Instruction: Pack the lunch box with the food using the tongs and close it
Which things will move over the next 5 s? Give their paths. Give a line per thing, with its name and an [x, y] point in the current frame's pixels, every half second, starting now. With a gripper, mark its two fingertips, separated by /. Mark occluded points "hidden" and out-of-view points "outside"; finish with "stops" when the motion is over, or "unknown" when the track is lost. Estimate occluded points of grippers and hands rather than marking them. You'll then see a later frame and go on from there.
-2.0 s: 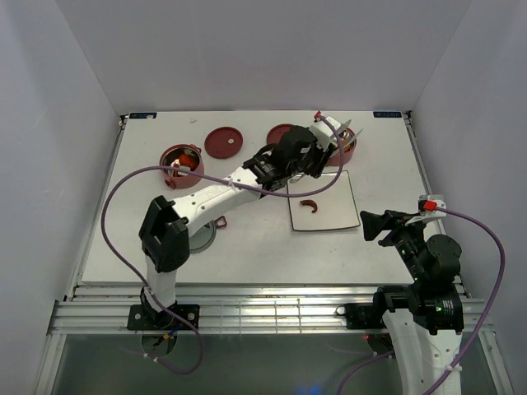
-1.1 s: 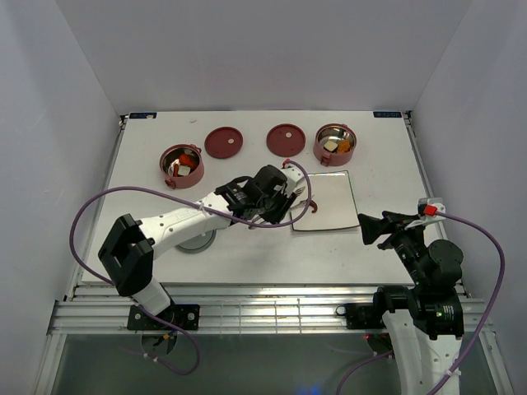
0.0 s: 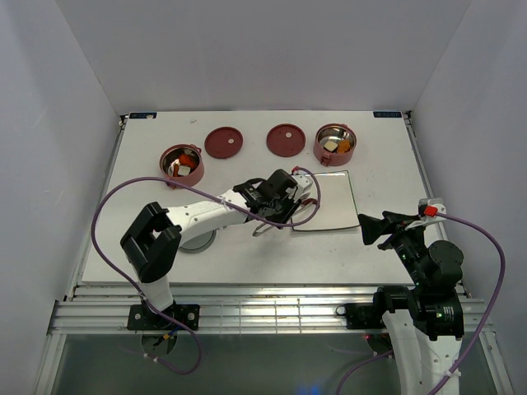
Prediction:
metal tongs: [284, 218] [294, 197] [303, 178] [311, 167] [317, 160] [317, 161] [316, 162] [315, 163] [309, 155] [291, 145] [256, 183]
curved dark red sausage: [310, 203] [319, 178] [325, 158] hidden hidden hidden hidden hidden hidden hidden hidden
robot's left gripper: [278, 215]/[286, 222] [280, 214]/[286, 219] [308, 165]/[314, 169] [317, 158]/[323, 162] [313, 157]/[319, 160] [314, 157]/[319, 160] [313, 160]/[319, 164] [311, 161]/[319, 166] [307, 163]/[315, 168] [285, 139]/[296, 142] [253, 190]/[262, 189]

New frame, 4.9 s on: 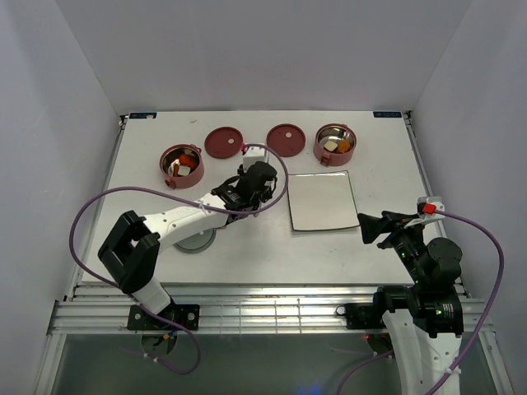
metal tongs: [257, 179] [258, 192] [265, 199] [269, 204] stops
robot's left gripper: [256, 183]/[266, 183] [258, 197]/[268, 196] [262, 205]/[275, 203] [263, 210]/[276, 208] [263, 212]/[278, 209] [261, 208]/[283, 204] [246, 179]/[271, 176] [232, 208]/[256, 209] [219, 209]/[244, 209] [214, 206]/[238, 204] [211, 205]/[236, 203]
robot's right gripper: [360, 213]/[382, 211] [359, 213]/[381, 211] [360, 213]/[381, 211] [360, 213]/[382, 211] [360, 213]/[382, 211] [360, 211]/[381, 211] [353, 192]/[369, 196] [325, 159]/[345, 162] [310, 131]/[328, 131] [291, 142]/[305, 140] [293, 143]/[305, 146]

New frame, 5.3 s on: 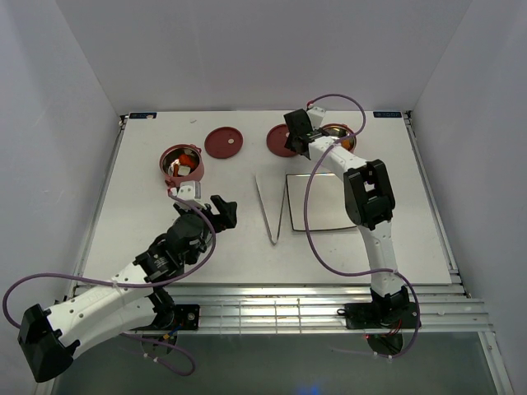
round maroon lid: [286, 140] [286, 140] [286, 140] [299, 128] [312, 116] [324, 110] [332, 131] [333, 138] [334, 137] stops
robot's right gripper: [294, 145]/[305, 149] [295, 153]/[304, 157] [292, 150]/[301, 154] [296, 150]/[296, 150] [297, 137]/[297, 137] [357, 118]/[357, 118] [353, 138]/[353, 138] [353, 145]/[354, 145] [355, 144]/[355, 144] stops

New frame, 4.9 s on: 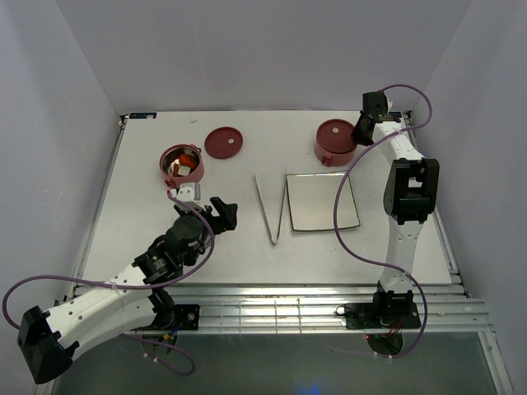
robot's left gripper: [212, 206]/[235, 204] [212, 206]/[235, 203] [212, 206]/[235, 204] [213, 206]/[236, 204] [213, 206]/[236, 204] [213, 207]/[237, 205] [212, 207]/[236, 205] [216, 203]/[240, 201] [215, 149]/[238, 141] [231, 136]/[252, 142] [232, 153]/[246, 161]
robot's right gripper: [357, 141]/[358, 142] [357, 141]/[362, 143] [343, 117]/[351, 118] [334, 136]/[343, 137] [332, 136]/[341, 137] [330, 137]/[338, 137] [325, 141]/[332, 141] [330, 139]/[338, 139] [335, 142]/[343, 142] [332, 134]/[341, 134] [326, 171]/[336, 169]

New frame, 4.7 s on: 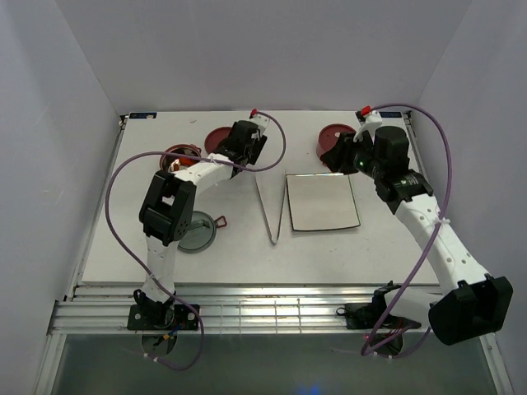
round maroon lid: [223, 142] [223, 142] [223, 142] [220, 140] [223, 124] [191, 144] [185, 153] [183, 156] [180, 159] stops
robot's left gripper: [234, 143]/[250, 151] [229, 149]/[243, 156] [232, 149]/[238, 152] [238, 144]/[239, 145] [240, 124]/[241, 124] [204, 145]/[205, 145] [202, 153]/[203, 153] [196, 158]/[202, 158] [196, 153]/[201, 153] stops
robot's right gripper: [322, 156]/[331, 155] [335, 178]/[345, 174] [337, 179]/[348, 175] [339, 180]/[349, 175] [340, 183]/[350, 178] [338, 188]/[349, 183] stops

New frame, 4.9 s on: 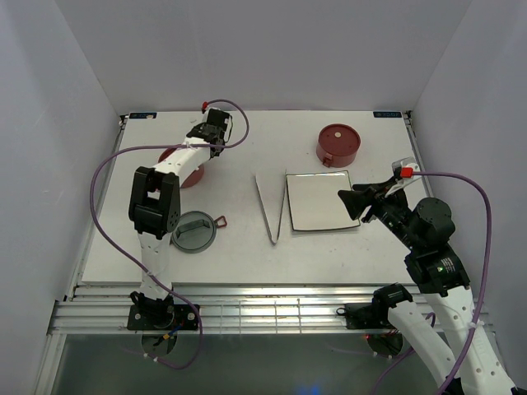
robot's left gripper: [198, 152]/[199, 152] [198, 152]/[199, 152] [195, 149]/[199, 149] [168, 138]/[169, 138] [175, 152]/[175, 152] [174, 152]/[174, 152] [179, 166]/[179, 166] [178, 150]/[178, 150] [183, 152]/[183, 152] [178, 152]/[179, 152] [168, 165]/[168, 165]

